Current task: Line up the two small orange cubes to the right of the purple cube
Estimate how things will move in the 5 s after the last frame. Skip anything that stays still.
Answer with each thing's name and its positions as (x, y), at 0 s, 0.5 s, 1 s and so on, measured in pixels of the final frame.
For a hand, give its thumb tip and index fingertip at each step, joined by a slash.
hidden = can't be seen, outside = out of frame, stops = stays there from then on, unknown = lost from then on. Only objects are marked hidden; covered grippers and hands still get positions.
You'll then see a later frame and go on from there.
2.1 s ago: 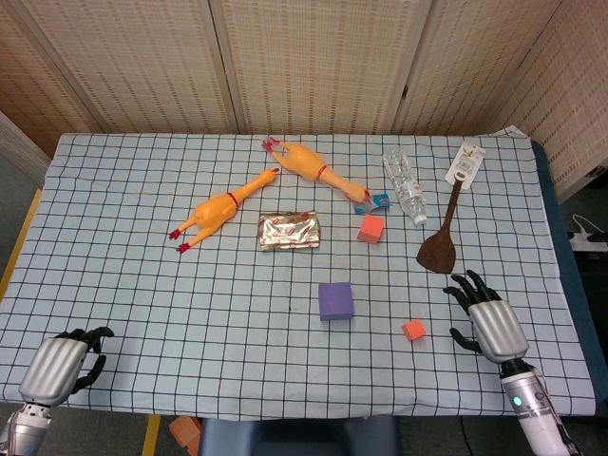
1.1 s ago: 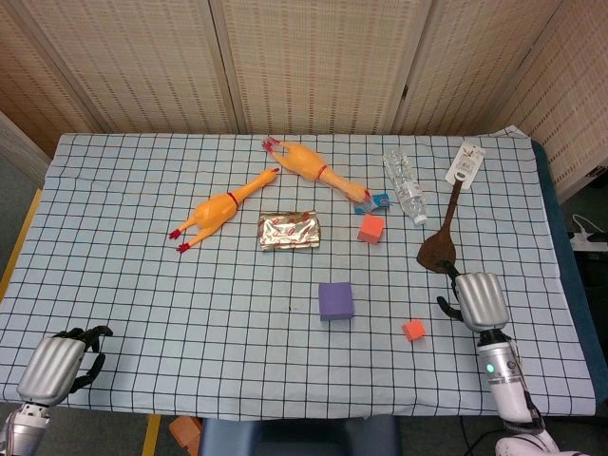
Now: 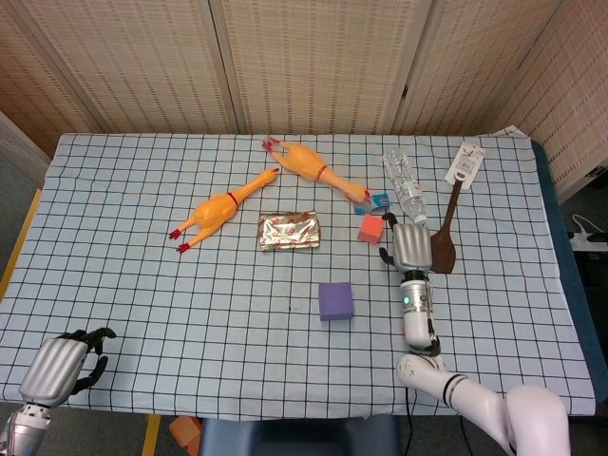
larger orange cube: (371, 228) (370, 228) (369, 228) (364, 231) (359, 234) (366, 250) (403, 281) (398, 298) (380, 303) (373, 301) (367, 300)
right robot hand: (381, 249)/(383, 217) (375, 243)/(378, 212) (369, 245)/(371, 214) (363, 246)/(367, 217) (360, 249)/(361, 220) (368, 265)/(366, 235) (405, 297)/(400, 265) (401, 314)/(394, 282) (383, 318)/(376, 287) (376, 316)/(368, 285) (370, 316)/(364, 284)

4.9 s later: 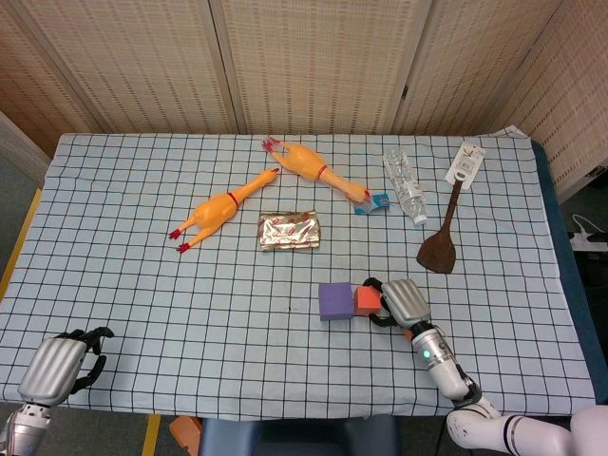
right robot hand: (371, 316)/(364, 284) (369, 314)/(363, 283) (366, 314)/(361, 283) (366, 313)/(359, 282) (372, 311)/(363, 279) (387, 301)/(380, 277) (389, 289)/(379, 282) (378, 288)/(366, 282) (370, 291)/(357, 285) (369, 295)/(357, 288) (369, 297)/(357, 290)

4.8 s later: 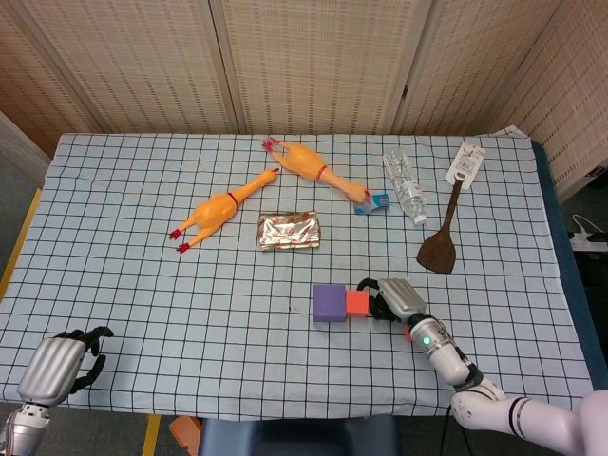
smaller orange cube: (414, 331) (414, 331) (414, 331) (414, 331) (414, 331) (414, 329) (413, 329) (413, 329) (413, 329) (412, 326) (398, 316)
right robot hand: (370, 296)/(357, 290) (369, 298)/(357, 291) (374, 295)/(362, 283) (395, 303)/(384, 280) (413, 328)/(400, 301) (412, 338)/(399, 309) (417, 345)/(403, 314) (418, 347)/(405, 319) (418, 343)/(408, 318) (414, 337)/(409, 316) (399, 326)/(396, 306)

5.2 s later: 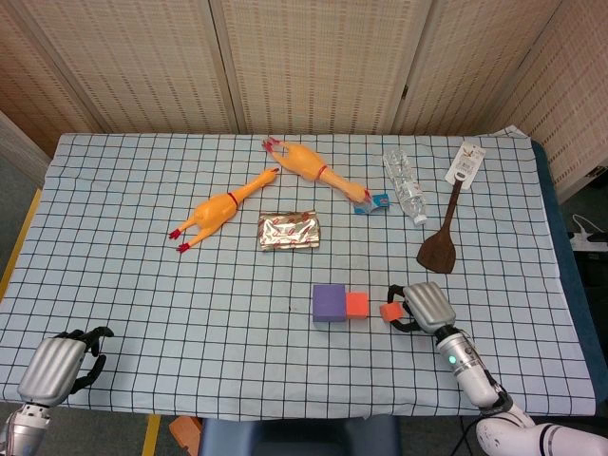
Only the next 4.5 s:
smaller orange cube: (391, 312) (384, 310) (382, 309) (379, 308) (378, 307) (378, 305) (378, 305) (377, 305) stops
right robot hand: (392, 321)/(389, 301) (385, 319)/(383, 300) (383, 318)/(381, 299) (379, 318)/(378, 299) (378, 317)/(376, 298) (386, 311)/(380, 287) (398, 304)/(392, 299) (394, 308)/(389, 308) (389, 311)/(383, 312) (405, 305)/(396, 299)

